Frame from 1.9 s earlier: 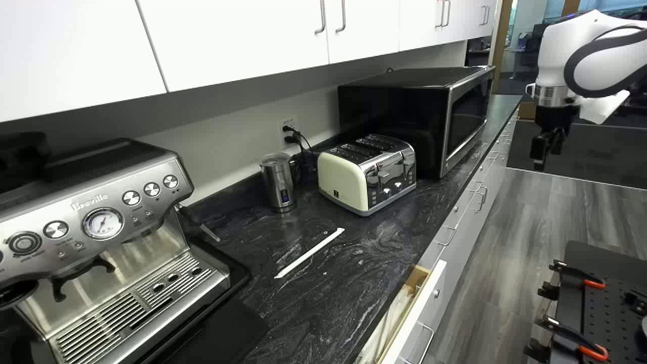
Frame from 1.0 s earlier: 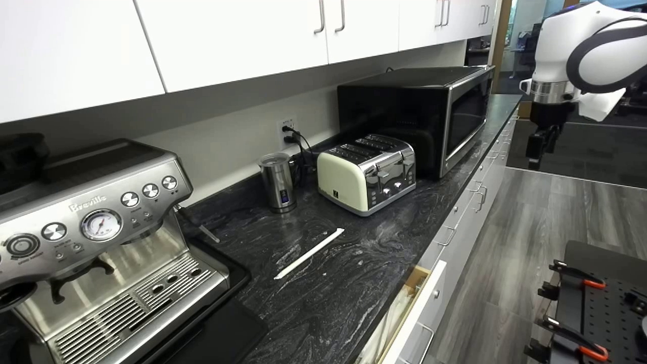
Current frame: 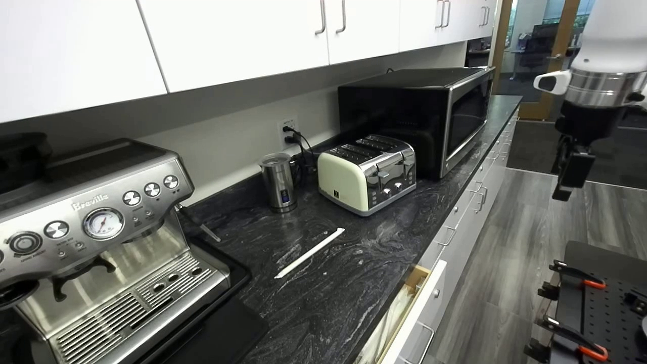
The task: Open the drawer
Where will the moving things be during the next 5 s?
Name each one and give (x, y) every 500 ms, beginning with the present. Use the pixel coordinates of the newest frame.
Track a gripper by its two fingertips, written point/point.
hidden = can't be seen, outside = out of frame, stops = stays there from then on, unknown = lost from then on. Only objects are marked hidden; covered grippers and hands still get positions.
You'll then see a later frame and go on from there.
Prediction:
gripper: (555, 173)/(558, 197) (520, 215)/(518, 230) (496, 273)/(495, 306) (482, 296)/(463, 317) outside outside outside outside outside outside outside

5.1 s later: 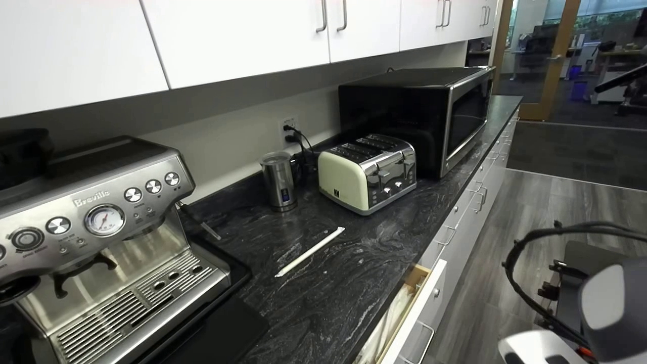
gripper: outside outside outside outside outside outside outside (426, 351)/outside (418, 357)/outside (413, 350)/outside (413, 347)/(414, 360)

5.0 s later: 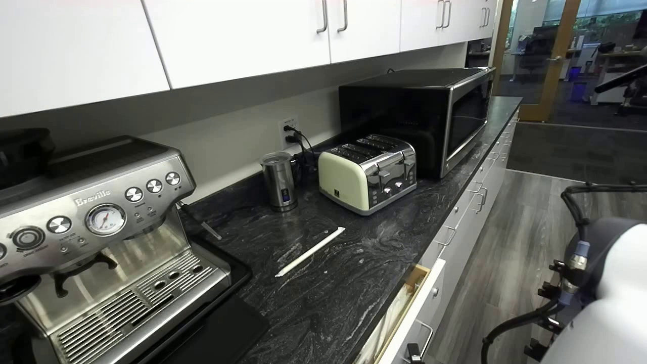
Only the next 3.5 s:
white-fronted wooden drawer: (403, 321) (403, 321) (410, 323) (428, 325) (446, 328) stops
gripper: (413, 347)/(414, 360) (413, 351)/(413, 353) (428, 360)/(428, 363) outside outside outside outside outside

